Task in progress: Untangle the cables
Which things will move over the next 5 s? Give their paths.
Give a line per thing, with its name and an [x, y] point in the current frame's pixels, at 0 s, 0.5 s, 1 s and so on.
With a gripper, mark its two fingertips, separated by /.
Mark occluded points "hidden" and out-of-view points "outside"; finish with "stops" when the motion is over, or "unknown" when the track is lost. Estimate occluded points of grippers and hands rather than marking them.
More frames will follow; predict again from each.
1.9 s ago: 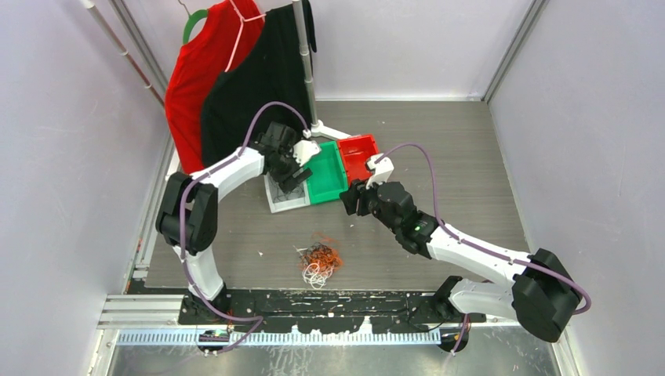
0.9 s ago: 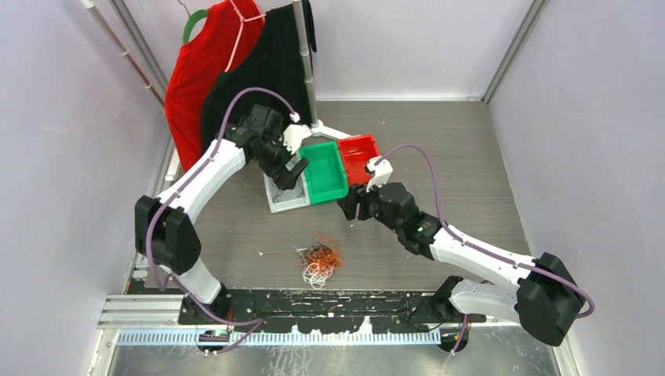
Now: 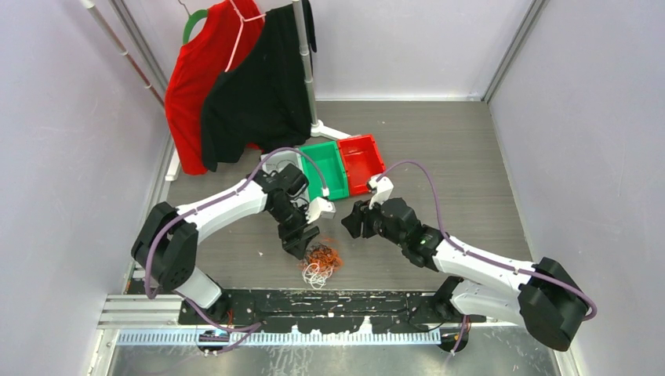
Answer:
orange cable: [323, 256] [323, 256] [325, 250] [324, 237] [319, 236] [311, 237] [311, 242] [315, 239] [322, 239] [334, 241] [333, 242]
long white cable: [317, 272] [317, 272] [312, 258] [313, 242] [308, 234] [300, 233] [298, 236] [305, 231] [317, 219] [322, 219] [318, 222]
coiled white cable: [316, 274] [316, 274] [310, 262] [312, 247] [307, 239] [299, 237] [297, 239] [302, 238] [314, 238] stops
short white cable: [317, 275] [317, 275] [312, 263] [314, 250] [309, 244] [301, 242] [301, 245] [308, 243] [318, 244] stops
robot's left gripper: [300, 243]/[303, 258] [300, 246]/[300, 252] [302, 228]/[302, 229] [307, 215]/[307, 216] [310, 211]/[310, 212] [304, 218]/[304, 219] [307, 222]/[307, 223] [310, 215]/[310, 216] [313, 177]/[313, 178] [308, 166]/[308, 167] [307, 178]/[307, 179]
robot's right gripper: [343, 220]/[356, 215] [344, 219]/[355, 214] [343, 219]/[356, 213] [336, 215]/[351, 206] [315, 224]/[329, 211] [306, 219]/[319, 206] [294, 220]/[307, 208] [298, 220]/[310, 210] [311, 232]/[324, 222] [322, 232]/[340, 221] [316, 222]/[330, 208]

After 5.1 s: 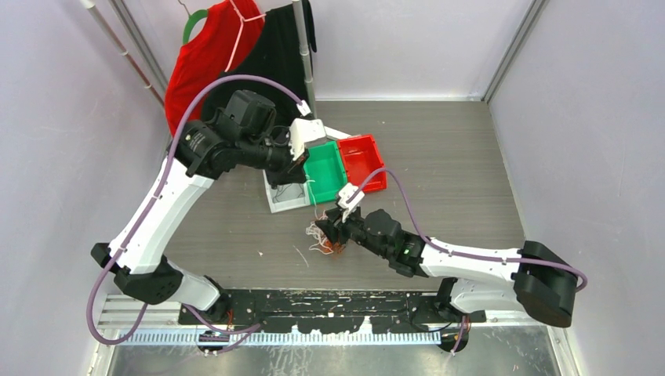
orange cable: [331, 242] [331, 244] [323, 242] [320, 240] [320, 242] [321, 241] [320, 233] [311, 236] [299, 241] [292, 240] [290, 241]
long white cable: [316, 223] [314, 227] [310, 225] [313, 220] [318, 216] [324, 208] [328, 199] [331, 196] [335, 193] [345, 179] [358, 173]
coiled white cable: [316, 236] [314, 238] [309, 231] [311, 225] [314, 226] [315, 224] [314, 216] [309, 218] [300, 224] stops
short white cable: [320, 243] [316, 247] [309, 241] [312, 233] [313, 233] [314, 232] [315, 223] [309, 225] [299, 231] [292, 234] [295, 237]
robot's left gripper: [307, 179]/[307, 180] [304, 186]/[304, 188] [303, 178]/[304, 179] [296, 203]/[301, 217] [305, 215]/[310, 232] [294, 214]/[300, 240] [303, 205]/[310, 222] [295, 224]/[295, 225] [281, 234]/[281, 236] [269, 245]/[269, 246] [269, 240]/[269, 241]
robot's right gripper: [316, 221]/[325, 212] [310, 219]/[322, 207] [307, 218]/[309, 216] [310, 203]/[310, 203] [310, 216]/[310, 216] [311, 207]/[311, 207] [305, 195]/[305, 195] [325, 186]/[325, 185] [364, 149]/[364, 149] [421, 98]/[421, 98] [467, 62]/[467, 62]

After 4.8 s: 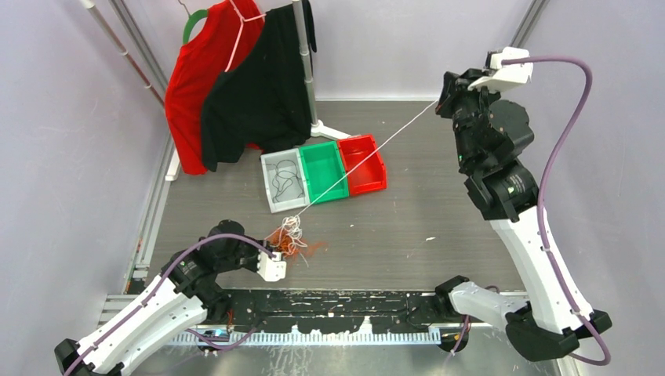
orange cable: [287, 244] [296, 234] [303, 230] [307, 235] [309, 236] [309, 236] [309, 235] [309, 237] [298, 230] [283, 236] [276, 244]
long white cable: [353, 169] [367, 180] [376, 187] [366, 211] [363, 232] [362, 236] [362, 234] [361, 232] [366, 218] [387, 200] [419, 170]
coiled white cable: [292, 228] [308, 225] [318, 223] [319, 228] [319, 230] [319, 230] [320, 229] [322, 227] [318, 222] [306, 233] [300, 240]
short white cable: [291, 239] [303, 234] [310, 232] [313, 235] [314, 236] [314, 236] [315, 235] [314, 235] [306, 230] [296, 239] [290, 246]
robot's left gripper: [267, 244]/[267, 245] [266, 238]/[264, 250] [272, 232]/[270, 267] [292, 221]/[294, 240] [290, 221]/[293, 241] [291, 225]/[292, 239] [297, 218]/[301, 240] [294, 238]/[295, 240] [269, 227]/[270, 228] [246, 249]/[246, 250] [236, 256]/[236, 257]
robot's right gripper: [451, 72]/[451, 72] [490, 60]/[490, 60] [461, 94]/[461, 94] [409, 159]/[422, 162] [363, 207]/[376, 210] [348, 213]/[360, 217] [352, 214]/[352, 214] [361, 209]/[361, 209] [387, 197]/[387, 197] [429, 170]/[429, 170] [471, 105]/[471, 105]

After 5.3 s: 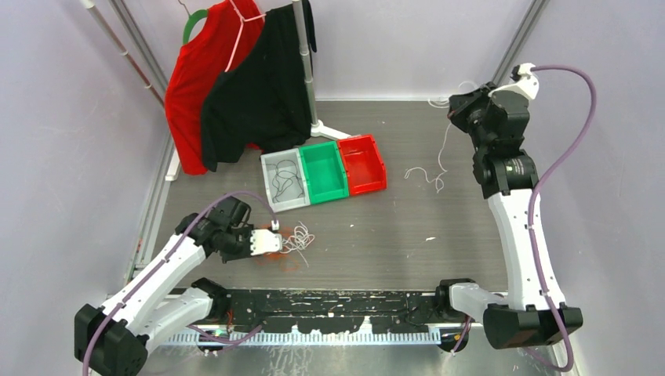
long white cable: [439, 148] [423, 86] [402, 58] [343, 66] [353, 106] [363, 144] [366, 157] [365, 165] stops
robot's left gripper: [241, 248]/[241, 255] [253, 213]/[261, 245] [245, 204]/[260, 230] stops
robot's right gripper: [453, 98]/[453, 98] [453, 26]/[453, 26] outside outside [351, 43]/[351, 43] [374, 89]/[374, 89] [375, 111]/[375, 111] [368, 131]/[368, 131] [361, 150]/[361, 150] [352, 156]/[361, 157] [350, 146]/[364, 148]

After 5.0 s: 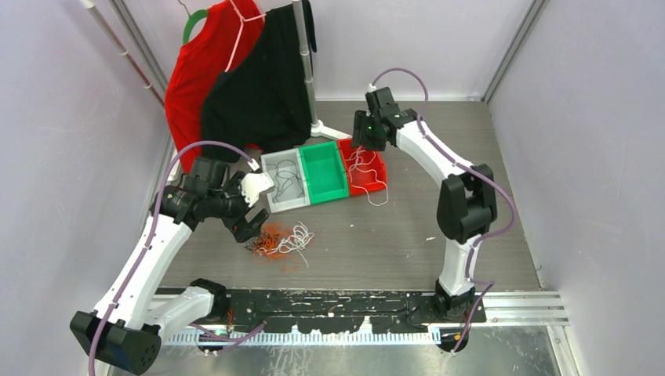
robot's left gripper: [246, 206]/[261, 232] [246, 206]/[261, 232] [248, 205]/[263, 229] [249, 204]/[264, 229] [249, 203]/[264, 227] [249, 203]/[263, 227] [250, 203]/[263, 227] [249, 203]/[263, 226] [252, 216]/[264, 234] [256, 226]/[266, 241] [258, 235]/[259, 236]
robot's right gripper: [351, 147]/[365, 149] [379, 190]/[393, 192] [382, 196]/[391, 197] [386, 196]/[386, 196] [376, 166]/[377, 166] [363, 164]/[363, 164] [357, 171]/[369, 169] [354, 163]/[369, 160] [323, 194]/[340, 186] [298, 243]/[307, 236] [312, 233]/[312, 232]

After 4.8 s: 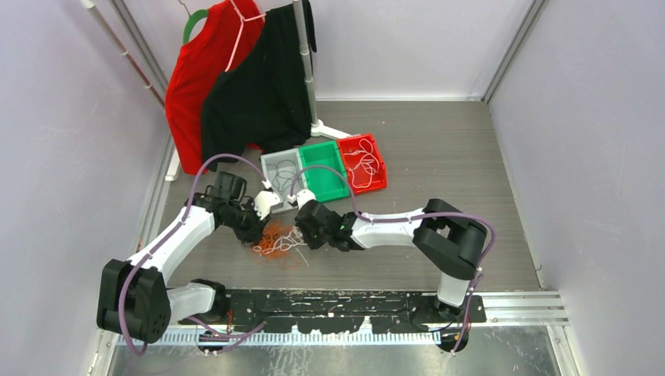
coiled white cable: [299, 236] [313, 224] [330, 217] [312, 230] [323, 237] [342, 215] [362, 179] [362, 170] [360, 164] stops
robot's right gripper: [305, 239]/[307, 237] [323, 225]/[324, 225] [336, 223]/[342, 220] [308, 233]/[320, 227] [321, 228]/[322, 227] [346, 203]/[347, 203] [369, 159]/[369, 159] [360, 147]/[360, 147] [351, 137]/[366, 135] [321, 170]/[337, 162] [295, 233]/[307, 225]

